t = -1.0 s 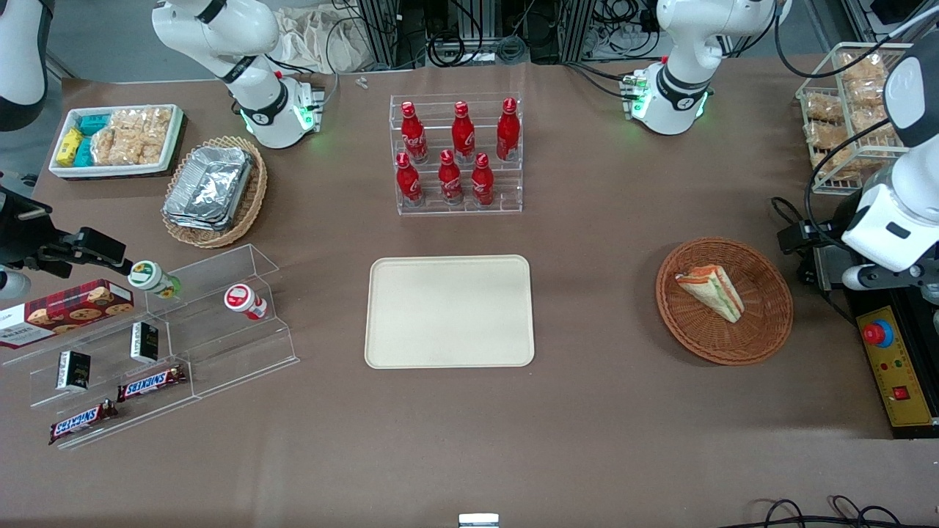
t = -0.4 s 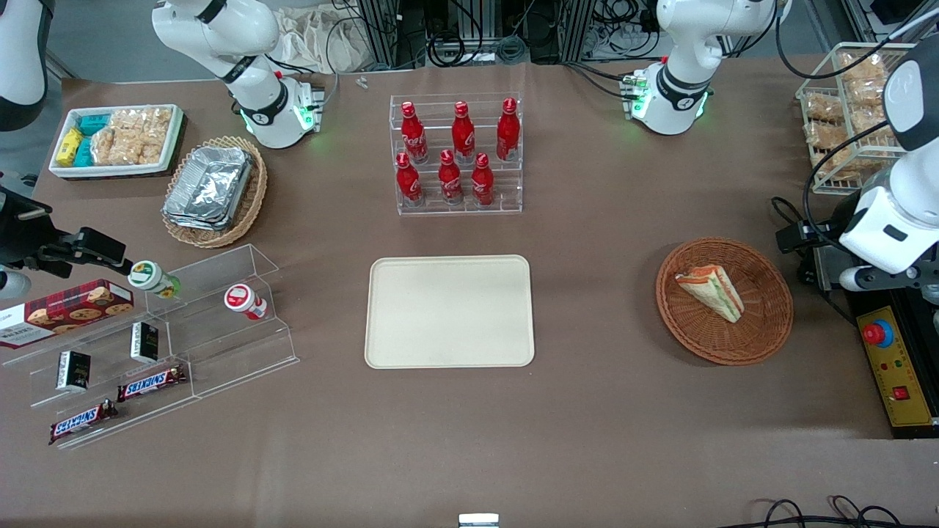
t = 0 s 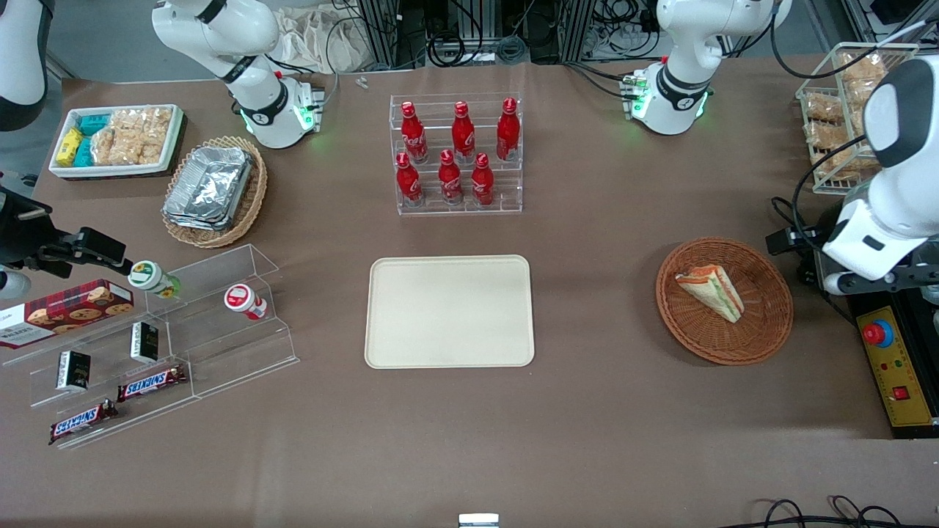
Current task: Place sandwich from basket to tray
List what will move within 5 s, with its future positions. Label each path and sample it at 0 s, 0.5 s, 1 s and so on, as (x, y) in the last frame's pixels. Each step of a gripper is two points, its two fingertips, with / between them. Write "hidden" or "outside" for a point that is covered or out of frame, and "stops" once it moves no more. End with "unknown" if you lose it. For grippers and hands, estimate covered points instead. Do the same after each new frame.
triangular sandwich: (712, 290) (712, 290) (712, 290) (712, 290) (712, 290) (716, 287) (706, 275) (629, 269) (555, 275) (525, 289) (512, 298)
gripper: (772, 252)/(828, 245) (745, 262)/(790, 246) (720, 284)/(750, 257) (707, 298)/(732, 269) (702, 296)/(721, 272) (711, 287)/(717, 279) (712, 275)/(718, 268) (621, 259)/(629, 254) (536, 257)/(544, 255) (513, 277)/(521, 276) (506, 286)/(514, 286)

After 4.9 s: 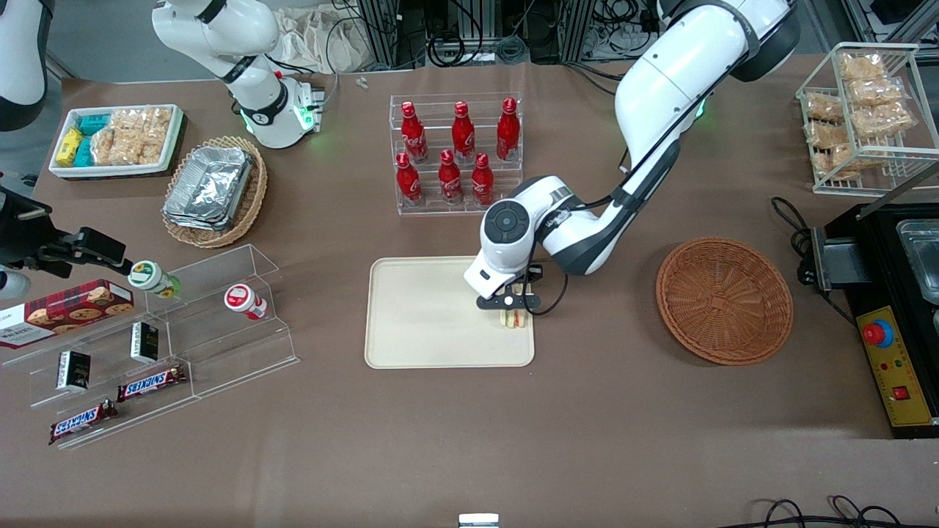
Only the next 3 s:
gripper: (506, 285)/(514, 285) (498, 294)/(522, 293) (546, 304)/(588, 290) (626, 283)/(671, 264) (674, 285)/(721, 264) (724, 278)/(777, 263) (772, 268)/(827, 259)

